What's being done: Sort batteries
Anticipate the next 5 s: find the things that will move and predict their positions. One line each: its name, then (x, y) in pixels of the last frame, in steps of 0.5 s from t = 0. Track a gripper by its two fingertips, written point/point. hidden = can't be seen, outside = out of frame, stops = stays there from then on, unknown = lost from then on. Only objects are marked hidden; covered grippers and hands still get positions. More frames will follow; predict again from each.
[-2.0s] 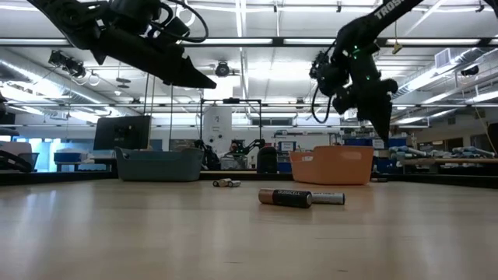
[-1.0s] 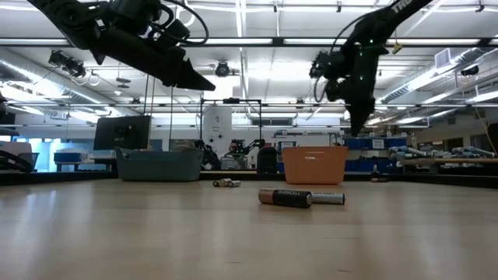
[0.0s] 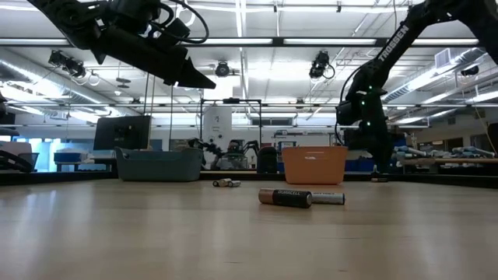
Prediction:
black and copper battery: (379, 180) (379, 180) (379, 180) (379, 180) (385, 180) (413, 183) (434, 186) (446, 191) (459, 196) (472, 200) (471, 200)
robot's left gripper: (215, 86)/(216, 86) (215, 86)/(216, 86) (215, 86)/(216, 86) (215, 86)/(216, 86) (215, 86)/(216, 86) (215, 86)/(216, 86) (216, 86)/(216, 86) (216, 88)/(216, 88) (218, 80)/(218, 80) (218, 73)/(218, 72) (218, 70)/(217, 70)
robot's right gripper: (384, 172)/(384, 172) (384, 171)/(384, 171) (373, 172)/(373, 172) (369, 172)/(370, 172) (372, 172)/(372, 172) (379, 182)/(379, 182) (373, 164)/(373, 164) (363, 115)/(363, 116) (430, 154)/(429, 155) (490, 207)/(488, 207) (456, 159)/(455, 163)

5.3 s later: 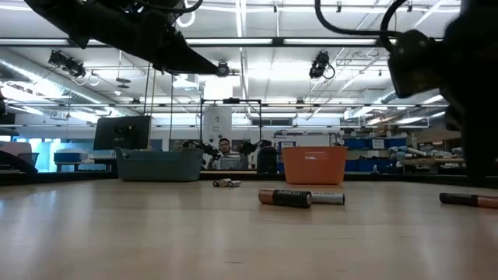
black and copper battery: (471, 200) (475, 199) (477, 198) (478, 198) (469, 192) (424, 164) hidden hidden hidden hidden hidden
robot's left gripper: (217, 70)/(217, 70) (217, 71)/(217, 70) (217, 72)/(217, 72) (216, 73)/(216, 73) (216, 73)/(216, 73) (216, 73)/(216, 73) (222, 76)/(222, 76) (224, 82)/(224, 82) (219, 91)/(219, 91) stops
robot's right gripper: (479, 174)/(478, 179) (496, 195)/(496, 195) (477, 201)/(479, 199) (483, 209)/(481, 207) (477, 205)/(475, 204) (435, 184)/(433, 184) (343, 122)/(342, 123) (309, 114)/(309, 114) (301, 148)/(301, 148) (308, 181)/(308, 180) (303, 169)/(304, 168)

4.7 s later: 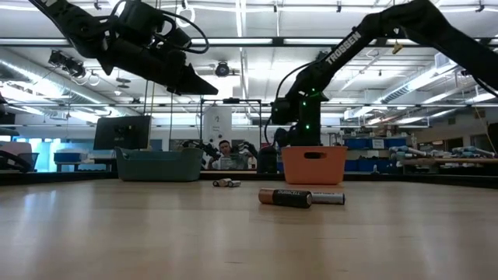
small dark battery: (219, 184) (219, 184) (219, 184) (219, 184) (219, 184) (219, 184) (219, 184) (219, 184) (219, 184) (217, 184) (207, 184)
copper-tipped battery: (225, 182) (225, 182) (225, 182) (225, 182) (225, 182) (225, 182) (225, 182) (225, 182) (225, 182) (224, 182) (214, 182)
robot's left gripper: (218, 92)/(218, 92) (218, 92)/(218, 92) (209, 110)/(209, 109) (199, 157)/(199, 156) (219, 146)/(221, 143) (222, 142)/(222, 142) (227, 152)/(229, 152) (237, 154)/(238, 154) (236, 169)/(242, 167) (232, 172)/(239, 171) (234, 183)/(241, 182)
robot's right gripper: (306, 181)/(307, 181) (304, 152)/(306, 152) (297, 109)/(296, 109) (288, 127)/(288, 127) (282, 120)/(282, 120) (282, 120)/(282, 121) (278, 115)/(278, 115) (270, 103)/(270, 103) (273, 107)/(273, 108) stops

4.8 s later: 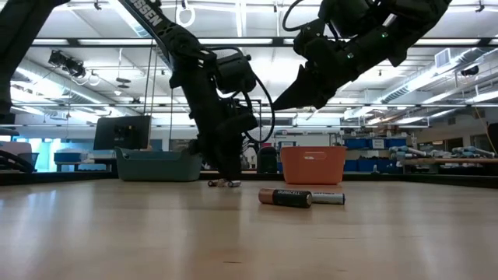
small silver battery: (234, 184) (238, 184) (238, 184) (242, 184) (251, 184) (262, 182) (266, 179) (274, 169) (299, 133) (337, 93) (461, 65)
small dark battery: (214, 184) (195, 184) (183, 183) (176, 183) stops
copper-tipped battery: (223, 182) (200, 182) (188, 182) (180, 182) (179, 182) (183, 182) (187, 182) (191, 182) stops
robot's left gripper: (231, 180)/(238, 179) (233, 189)/(239, 188) (226, 193)/(226, 194) (234, 190)/(233, 191) (248, 187)/(247, 187) (255, 184)/(254, 184) (264, 178)/(264, 178) (264, 178)/(264, 178) (273, 131)/(273, 133) (254, 98)/(255, 98) (244, 96)/(245, 96)
robot's right gripper: (273, 107)/(273, 108) (274, 108)/(274, 109) (282, 117)/(282, 118) (304, 128)/(304, 128) (272, 171)/(274, 172) (270, 177)/(272, 178) (270, 177)/(271, 178) (271, 178)/(271, 178) (282, 151)/(282, 152) (350, 89)/(348, 92) outside

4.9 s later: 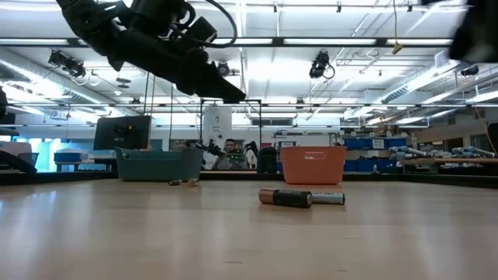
yellow plastic basket: hidden hidden hidden hidden hidden hidden (484, 164) (484, 164) (489, 152) (493, 142) (493, 142)
robot's left gripper: (244, 96)/(245, 96) (247, 88)/(248, 88) (245, 91)/(247, 91) (245, 92)/(247, 92) (245, 92)/(247, 92) (244, 94)/(246, 94) (244, 94)/(246, 94) (244, 94)/(246, 94) (237, 94)/(239, 94) (246, 89)/(245, 87) (224, 79)/(224, 78)
robot's right gripper: outside/(493, 55) outside outside outside outside outside outside (446, 124)/(446, 125) (483, 132)/(482, 133) (392, 94)/(392, 95) (335, 99)/(334, 101)

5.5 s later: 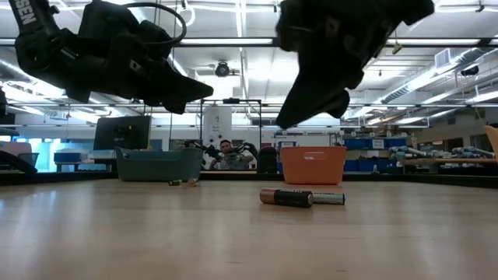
small silver battery: (324, 198) (324, 198) (324, 198) (327, 198) (333, 195) (341, 193) (348, 191) (354, 189) (360, 188) (365, 186) (370, 185)
black and copper battery: hidden hidden hidden hidden hidden (314, 198) (320, 198) (346, 200) (412, 208) (458, 215) (473, 213)
robot's right gripper: (281, 124)/(282, 126) (269, 161)/(274, 165) (277, 184)/(282, 185) (278, 187)/(284, 188) (278, 186)/(284, 186) (298, 183)/(310, 186) (302, 198)/(315, 200) (327, 182)/(327, 180) (407, 161)/(381, 165) outside/(448, 222) (454, 205)/(416, 198)

